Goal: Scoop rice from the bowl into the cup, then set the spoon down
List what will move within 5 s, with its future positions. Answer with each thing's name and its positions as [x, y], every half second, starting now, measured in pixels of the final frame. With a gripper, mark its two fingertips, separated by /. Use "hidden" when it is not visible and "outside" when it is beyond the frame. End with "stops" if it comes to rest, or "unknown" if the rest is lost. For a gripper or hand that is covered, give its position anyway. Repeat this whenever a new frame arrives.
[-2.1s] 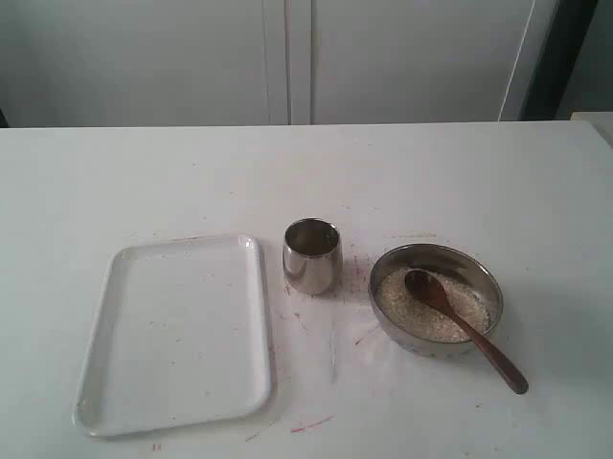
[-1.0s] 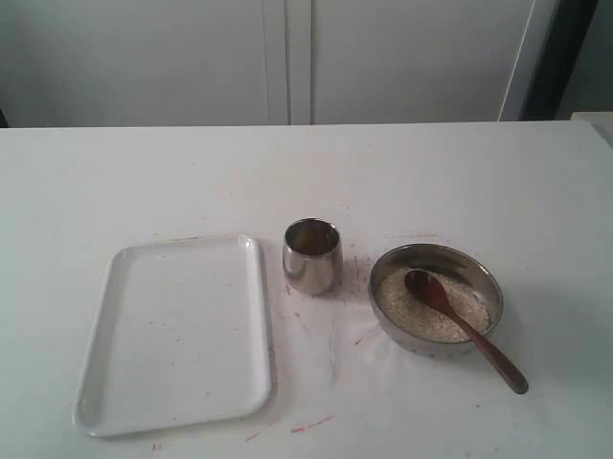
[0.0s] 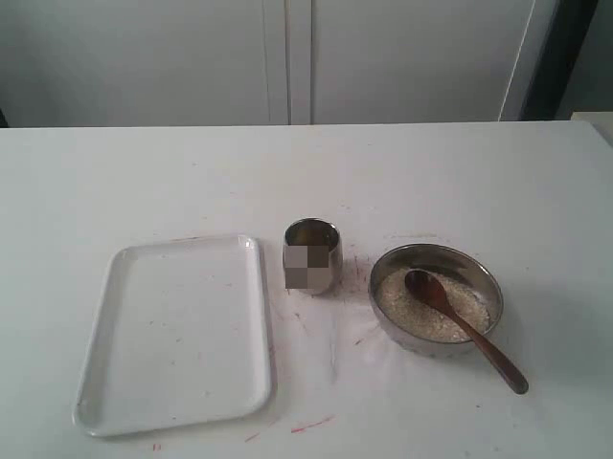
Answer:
robot's right gripper: outside outside outside outside [523, 73]/[523, 73] [461, 190]/[461, 190] [456, 260]/[456, 260] [467, 277]/[467, 277] [471, 280]/[472, 280] [523, 380]/[523, 380] [505, 402]/[533, 381]

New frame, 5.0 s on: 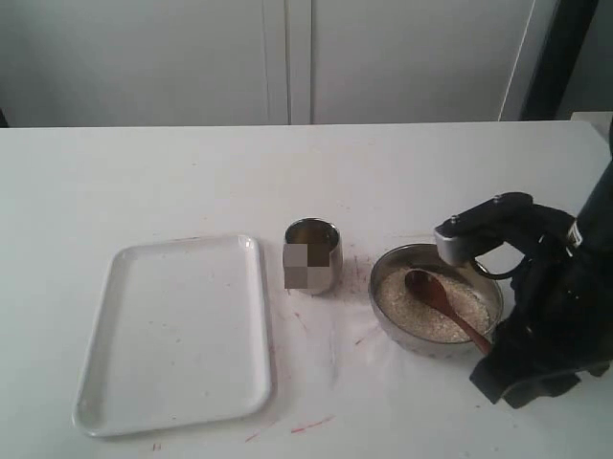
brown wooden spoon: [466, 330] [466, 330] [466, 330] [466, 330] [464, 330] [457, 332] [465, 332] [477, 332] [504, 277] [488, 237] [501, 229]
robot's right gripper: [505, 402]/[533, 381] [473, 376]/[524, 345] [479, 376]/[530, 347] [476, 393]/[520, 369] [481, 390]/[516, 371] [492, 388]/[510, 379] [496, 387]/[513, 377] [521, 388]/[538, 376] [571, 333]/[589, 319] [548, 286]/[562, 267] [584, 254]/[587, 231]

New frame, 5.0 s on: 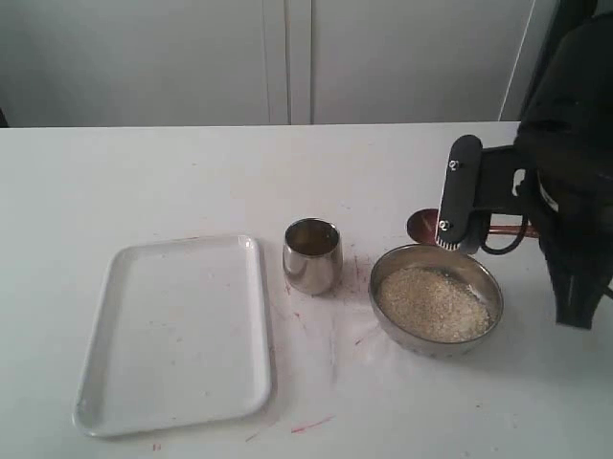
brown wooden spoon: [501, 229] [514, 286] [510, 297] [506, 308] [503, 317] [503, 316] [499, 318] [488, 325] [486, 306] [494, 294] [467, 280]
robot's right gripper: [584, 254]/[587, 231] [602, 298]/[600, 275] [592, 319]/[591, 297] [583, 342]/[584, 320] [579, 350]/[582, 328] [568, 360]/[573, 338] [570, 360]/[577, 339] [558, 372]/[567, 352] [551, 356]/[561, 337] [550, 349]/[564, 332] [515, 338]/[530, 323]

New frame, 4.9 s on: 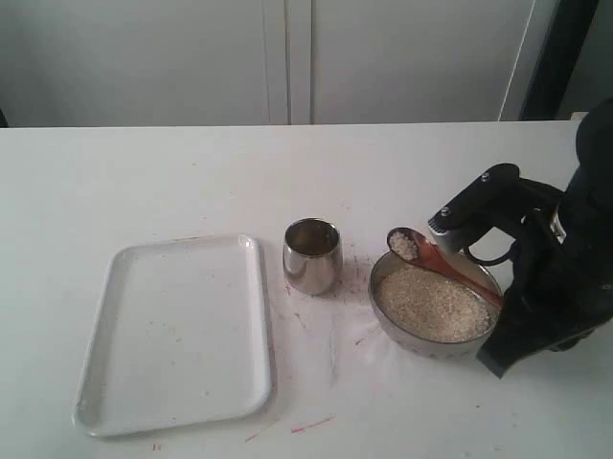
brown wooden spoon: [475, 287] [436, 252] [399, 230] [375, 215] [377, 216] [381, 222] [380, 219] [378, 215] [380, 214] [382, 212] [385, 206]
robot's right gripper: [527, 345]/[542, 330] [479, 313]/[494, 300] [441, 272]/[455, 259] [423, 259]/[435, 246] [428, 254]/[437, 238] [428, 251]/[435, 234] [442, 246]/[446, 228] [440, 237]/[443, 218] [445, 233]/[447, 215] [449, 229]/[450, 210] [455, 214]/[454, 196]

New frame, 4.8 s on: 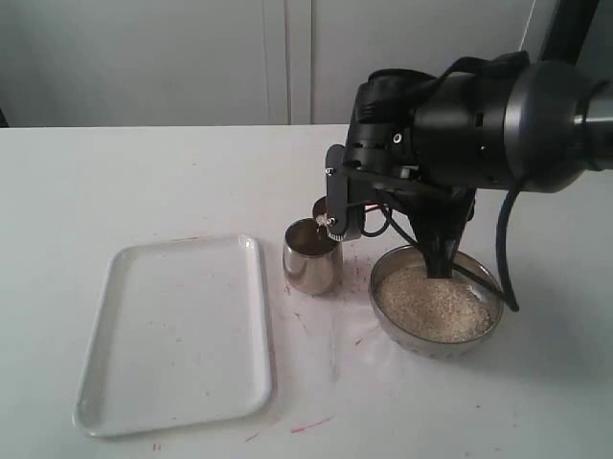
brown wooden spoon: [386, 206] [384, 207] [382, 208] [381, 207] [380, 206] [379, 204] [364, 180] [346, 151] [290, 122] [224, 122] [167, 177]
robot's right gripper: [455, 215]/[454, 196] [443, 222]/[443, 203] [446, 210]/[443, 191] [449, 198]/[444, 180] [440, 180]/[432, 162] [437, 179]/[429, 162] [443, 181]/[436, 163] [414, 180]/[418, 160] [326, 177]/[345, 165] [232, 212]/[256, 209] [166, 248]/[191, 245]

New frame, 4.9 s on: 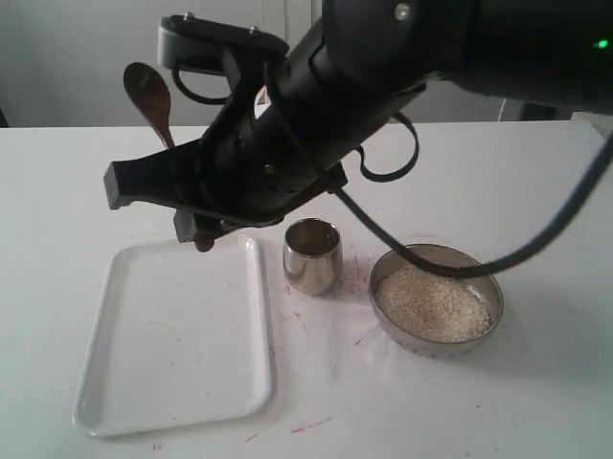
brown wooden spoon: [173, 155] [149, 238] [145, 283] [160, 293] [175, 303] [182, 312] [186, 310] [187, 316] [188, 322] [190, 327] [190, 327]
robot's right gripper: [180, 233]/[205, 231] [138, 301]/[162, 296] [156, 360]/[179, 354] [187, 371]/[208, 366] [180, 359]/[201, 356] [184, 367]/[204, 363] [188, 363]/[208, 361] [196, 378]/[215, 375] [191, 376]/[210, 373] [178, 378]/[216, 374] [147, 312]/[190, 312]

